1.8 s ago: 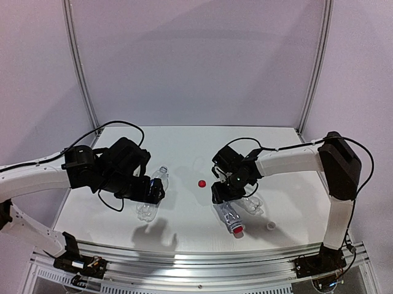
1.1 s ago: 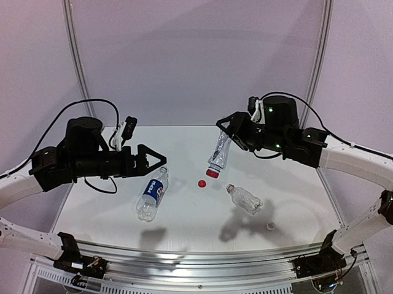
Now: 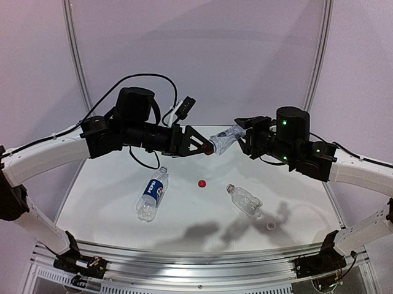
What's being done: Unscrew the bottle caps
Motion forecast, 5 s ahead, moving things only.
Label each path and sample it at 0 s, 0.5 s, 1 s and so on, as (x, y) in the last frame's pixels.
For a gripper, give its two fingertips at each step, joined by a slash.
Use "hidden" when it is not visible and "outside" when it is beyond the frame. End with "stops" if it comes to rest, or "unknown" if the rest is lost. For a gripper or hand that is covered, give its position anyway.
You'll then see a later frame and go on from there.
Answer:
clear square plastic bottle: (227, 138) (226, 138) (221, 137) (191, 164) (185, 186) (185, 190) (182, 190) (187, 190) (199, 184) (210, 164) (211, 164)
red bottle cap: (208, 149) (207, 145) (198, 146) (167, 166) (158, 182) (157, 186) (154, 186) (159, 179) (174, 161) (193, 130) (195, 128)
left gripper: (214, 146)/(212, 150) (217, 146)/(215, 151) (210, 147)/(208, 152) (178, 167)/(174, 171) (169, 184)/(164, 188) (168, 187)/(164, 191) (164, 187)/(160, 191) (159, 174)/(154, 181) (163, 148)/(155, 158) (188, 115)/(182, 127) (197, 118)/(193, 125)
right gripper: (235, 120)/(238, 140) (236, 120)/(239, 139) (248, 118)/(253, 145) (236, 165)/(241, 153) (201, 205)/(206, 175) (184, 209)/(190, 181) (179, 206)/(187, 183) (181, 202)/(189, 185) (189, 191)/(197, 180) (198, 168)/(208, 161) (199, 166)/(209, 159)

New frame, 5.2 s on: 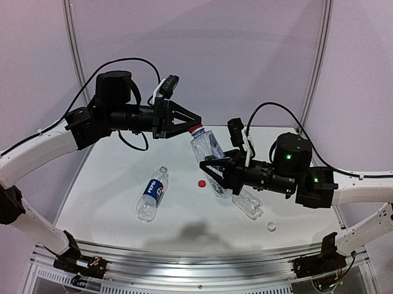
clear square plastic bottle: (212, 164) (211, 155) (212, 156) (218, 165) (211, 166) (208, 167) (206, 168) (205, 164) (204, 164) (202, 164) (201, 165)
red bottle cap: (195, 127) (194, 122) (193, 126) (200, 133) (194, 130) (191, 131) (188, 132) (187, 129) (186, 129) stops
left gripper: (201, 119)/(199, 124) (201, 115)/(195, 122) (202, 117)/(189, 128) (190, 119)/(177, 134) (196, 118)/(189, 130) (196, 121)/(191, 130) (196, 124)/(193, 130) (195, 125)/(193, 130) (197, 125)/(194, 130) (196, 123)/(194, 128) (195, 121)/(193, 126)
right gripper: (200, 165)/(209, 158) (200, 157)/(213, 150) (202, 159)/(216, 151) (207, 168)/(218, 160) (199, 170)/(207, 162) (196, 171)/(205, 163) (194, 171)/(203, 163) (193, 167)/(201, 160) (192, 167)/(201, 159) (190, 167)/(198, 160) (189, 168)/(197, 161)

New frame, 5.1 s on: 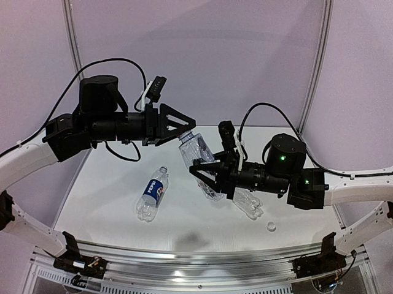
clear square plastic bottle: (201, 165) (200, 163) (194, 151) (206, 159) (206, 162) (201, 151) (200, 146) (201, 153) (203, 160) (203, 163) (201, 156)
red bottle cap: (184, 130) (182, 129) hidden (193, 127) (191, 126) (186, 120) (184, 118) (185, 121) (187, 125) stops
left gripper: (195, 121)/(193, 126) (194, 121)/(190, 128) (197, 122)/(176, 138) (191, 122)/(175, 137) (197, 120)/(193, 126) (194, 114)/(190, 119) (192, 110)/(186, 117) (192, 112)/(185, 122) (193, 114)/(184, 127) (194, 116)/(187, 127) (194, 116)/(189, 123)
right gripper: (189, 168)/(197, 161) (188, 166)/(197, 159) (186, 158)/(200, 150) (196, 163)/(210, 155) (194, 164)/(205, 157) (193, 155)/(206, 148) (192, 151)/(207, 144) (193, 157)/(207, 150) (193, 163)/(206, 156) (192, 165)/(205, 158) (194, 159)/(207, 152)

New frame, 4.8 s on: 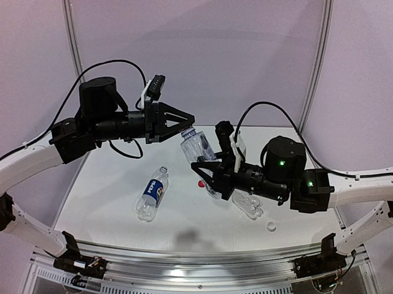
clear square plastic bottle: (201, 162) (200, 149) (205, 157) (201, 155) (201, 157) (213, 162) (236, 162) (247, 161) (255, 161) (252, 167) (243, 173)
red bottle cap: (185, 126) (184, 123) (186, 132) (173, 136) (166, 134) hidden hidden hidden (206, 149) (217, 152) (221, 153)
left gripper: (195, 118)/(192, 124) (193, 115)/(187, 122) (198, 123)/(186, 135) (199, 123)/(180, 141) (188, 122)/(176, 136) (176, 136)/(171, 144) (173, 161)/(170, 163) (188, 171)/(185, 179) (191, 177)/(187, 192) (194, 171)/(188, 178) (196, 152)/(191, 158)
right gripper: (191, 165)/(203, 157) (197, 153)/(211, 146) (199, 161)/(213, 153) (193, 160)/(208, 152) (192, 162)/(208, 154) (205, 167)/(221, 159) (226, 166)/(243, 160) (238, 165)/(255, 160) (245, 165)/(262, 160) (243, 171)/(259, 165) (233, 178)/(247, 171)

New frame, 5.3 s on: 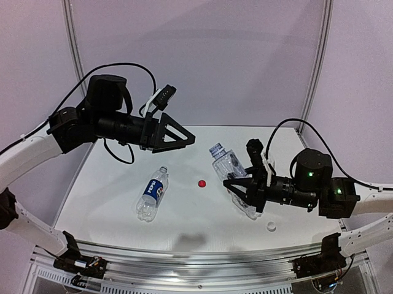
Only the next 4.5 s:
clear square plastic bottle: (235, 178) (224, 180) (213, 180) (195, 167) (169, 151) (116, 171) (122, 181) (125, 192) (120, 199) (120, 200)
Pepsi bottle with blue label: (152, 195) (152, 195) (152, 195) (152, 195) (152, 195) (152, 195) (152, 195) (161, 197) (172, 198) (182, 200)
left gripper: (195, 138)/(193, 143) (200, 146)/(197, 151) (203, 151)/(199, 157) (186, 141)/(182, 147) (162, 130)/(158, 134) (106, 154)/(101, 161) (111, 164)/(105, 175) (105, 155)/(91, 175) (88, 135)/(72, 154) (81, 129)/(67, 146)
right gripper: (223, 183)/(235, 174) (214, 185)/(223, 176) (206, 187)/(214, 177) (217, 180)/(230, 165) (230, 173)/(248, 154) (240, 177)/(262, 168) (240, 175)/(263, 170) (249, 164)/(269, 163) (257, 143)/(275, 146) (260, 147)/(277, 151)

